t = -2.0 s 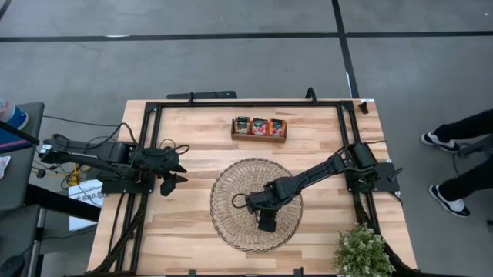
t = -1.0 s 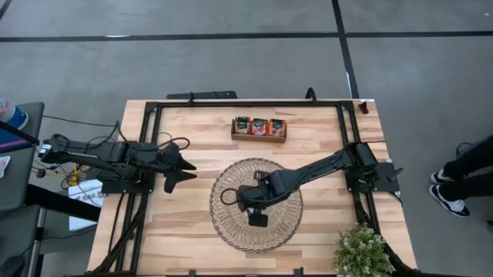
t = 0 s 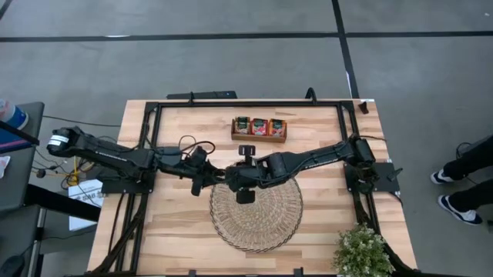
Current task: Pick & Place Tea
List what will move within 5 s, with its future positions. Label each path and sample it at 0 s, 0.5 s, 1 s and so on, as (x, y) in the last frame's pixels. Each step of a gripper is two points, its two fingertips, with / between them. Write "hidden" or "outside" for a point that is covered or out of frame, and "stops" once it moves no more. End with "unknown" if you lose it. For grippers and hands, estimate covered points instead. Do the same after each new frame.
robot's left gripper: (225, 174)/(225, 180) (231, 169)/(232, 176) (231, 171)/(231, 176) (231, 174)/(231, 174) (231, 168)/(231, 168) (235, 142)/(235, 142) (247, 123)/(247, 123) (241, 118)/(241, 118) stops
robot's right gripper: (235, 172)/(235, 172) (234, 173)/(234, 173) (234, 173)/(234, 173) (234, 176)/(234, 176) (241, 177)/(241, 169) (272, 174)/(273, 166) (292, 182)/(293, 176) (297, 173)/(298, 168) (300, 167)/(301, 161) (311, 159)/(312, 154) (312, 159)/(313, 154)

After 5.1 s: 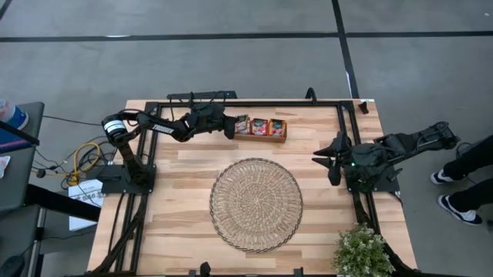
robot's left gripper: (239, 118)/(239, 118) (239, 118)/(239, 118) (240, 117)/(240, 117) (239, 117)/(241, 119) (235, 114)/(237, 116) (213, 126)/(213, 130) (206, 142)/(206, 145) (203, 140)/(202, 143) (193, 147)/(191, 150) (193, 137)/(194, 141) (192, 136)/(193, 140)
robot's right gripper: (312, 159)/(313, 154) (314, 157)/(315, 152) (314, 157)/(315, 152) (314, 156)/(315, 152) (315, 156)/(316, 152) (329, 151)/(328, 147) (322, 165)/(320, 161) (324, 169)/(322, 165) (318, 173)/(316, 169) (311, 160)/(311, 156) (311, 159)/(311, 154)

